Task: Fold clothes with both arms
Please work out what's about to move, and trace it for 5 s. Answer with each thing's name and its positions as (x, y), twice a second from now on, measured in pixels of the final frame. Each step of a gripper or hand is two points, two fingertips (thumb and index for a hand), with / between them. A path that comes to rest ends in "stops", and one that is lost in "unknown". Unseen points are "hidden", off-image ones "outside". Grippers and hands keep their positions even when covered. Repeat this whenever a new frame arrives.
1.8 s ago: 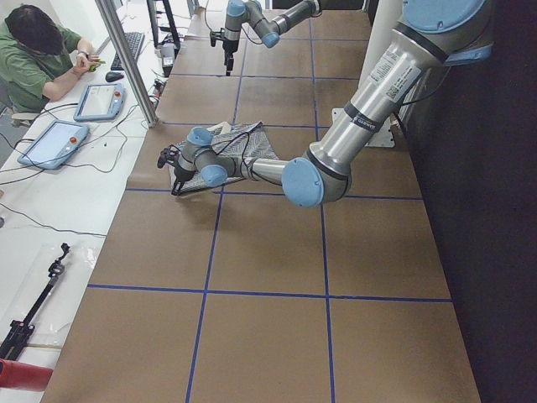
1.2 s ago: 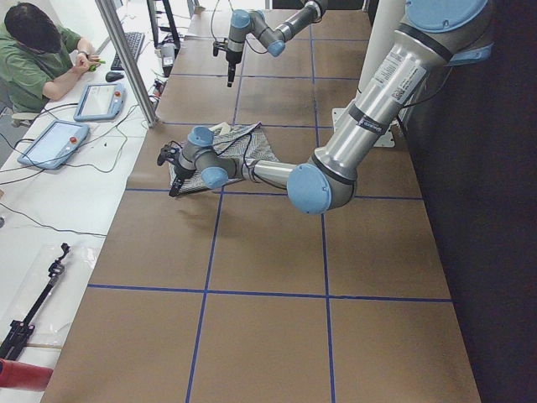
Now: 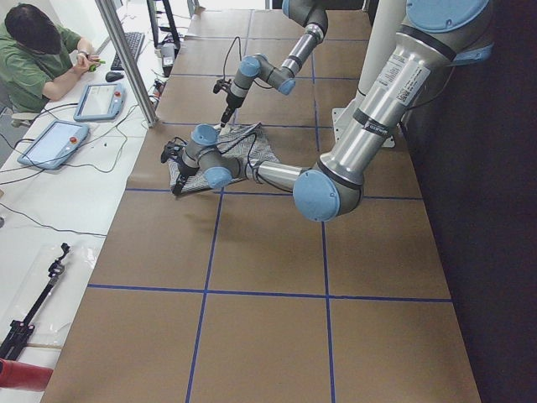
striped shirt: (223, 158) (223, 158) (228, 153) (235, 145) (242, 137) (245, 134) stops
robot's right gripper: (223, 128)/(227, 122) (224, 127)/(227, 123) (225, 125)/(225, 125) (232, 115)/(233, 115) (254, 107)/(255, 107) (262, 104)/(262, 104) (262, 104)/(262, 104) (261, 103)/(261, 102) (261, 102)/(261, 99) (268, 99)/(268, 88) (279, 106)/(277, 93)

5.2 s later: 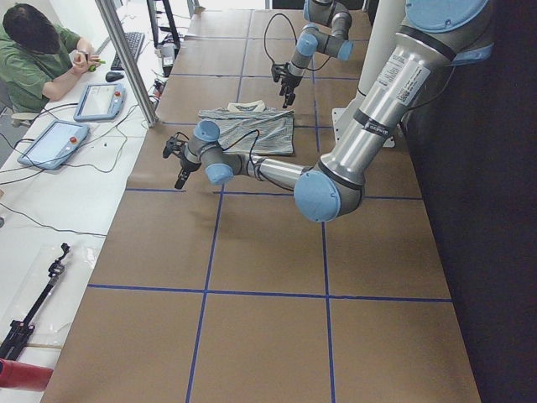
human hand on the left: (82, 55)/(78, 52) (93, 57)/(100, 59) (95, 56)/(102, 60) stops
human hand on the right: (89, 60)/(99, 58) (87, 40)/(92, 36) (82, 52)/(87, 47) outside outside outside outside outside outside outside outside
robot's right gripper: (283, 107)/(280, 95) (287, 113)/(285, 104) (288, 113)/(285, 107) (286, 110)/(286, 109) (285, 107)/(285, 107) (287, 100)/(287, 100) (289, 102)/(286, 96) (287, 105)/(282, 91) (281, 110)/(279, 104) stops

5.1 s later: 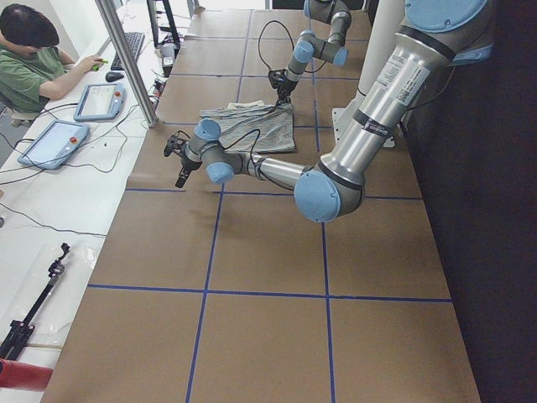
robot's right gripper: (278, 105)/(278, 105) (279, 102)/(279, 102) (280, 105)/(278, 97) (269, 107)/(264, 93) (256, 112)/(253, 101) (255, 111)/(254, 107) (255, 112)/(253, 109) (254, 111)/(254, 111) (255, 112)/(255, 112) (259, 105)/(259, 105) (259, 104)/(258, 102)

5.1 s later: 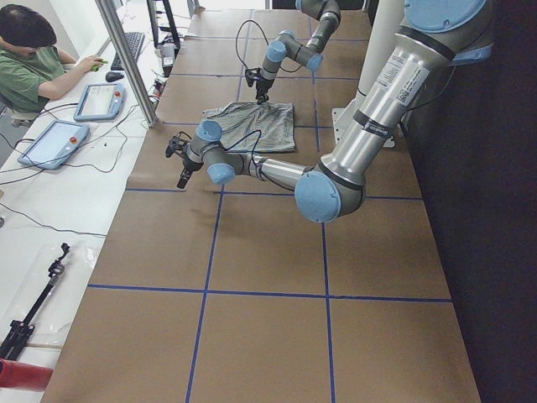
robot's right gripper: (258, 104)/(257, 100) (243, 107)/(240, 93) (238, 110)/(234, 96) (239, 110)/(234, 96) (232, 102)/(228, 87) (224, 90)/(220, 75) (218, 96)/(215, 82) (213, 111)/(214, 96) (212, 116)/(214, 101) (211, 116)/(213, 101) (209, 113)/(210, 97)

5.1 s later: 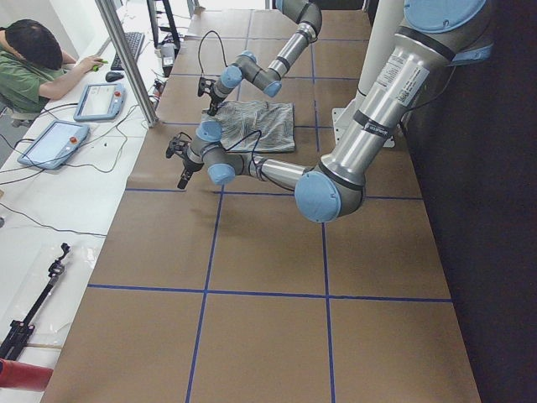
robot's left gripper: (181, 187)/(188, 171) (180, 187)/(188, 171) (183, 183)/(190, 167) (202, 168)/(207, 150) (242, 152)/(244, 134) (278, 145)/(275, 128) (286, 145)/(283, 134) (287, 148)/(284, 138) (289, 151)/(287, 141) stops
robot's right gripper: (208, 112)/(209, 95) (203, 101)/(203, 84) (204, 100)/(203, 85) (226, 100)/(225, 87) (260, 103)/(258, 92) (274, 102)/(274, 95) stops

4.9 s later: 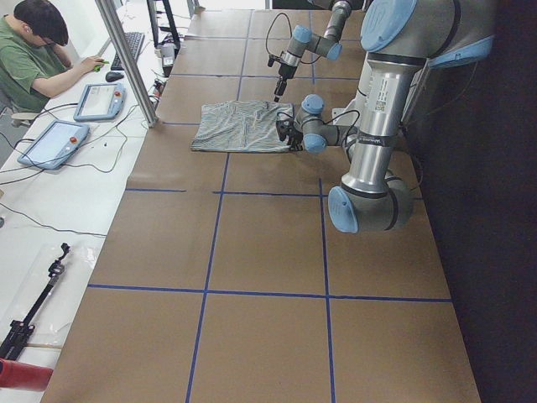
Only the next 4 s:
robot's right gripper: (275, 102)/(275, 96) (277, 104)/(278, 98) (279, 109)/(284, 104) (281, 109)/(286, 104) (282, 114)/(289, 108) (282, 117)/(288, 110) (282, 117)/(288, 111) stops

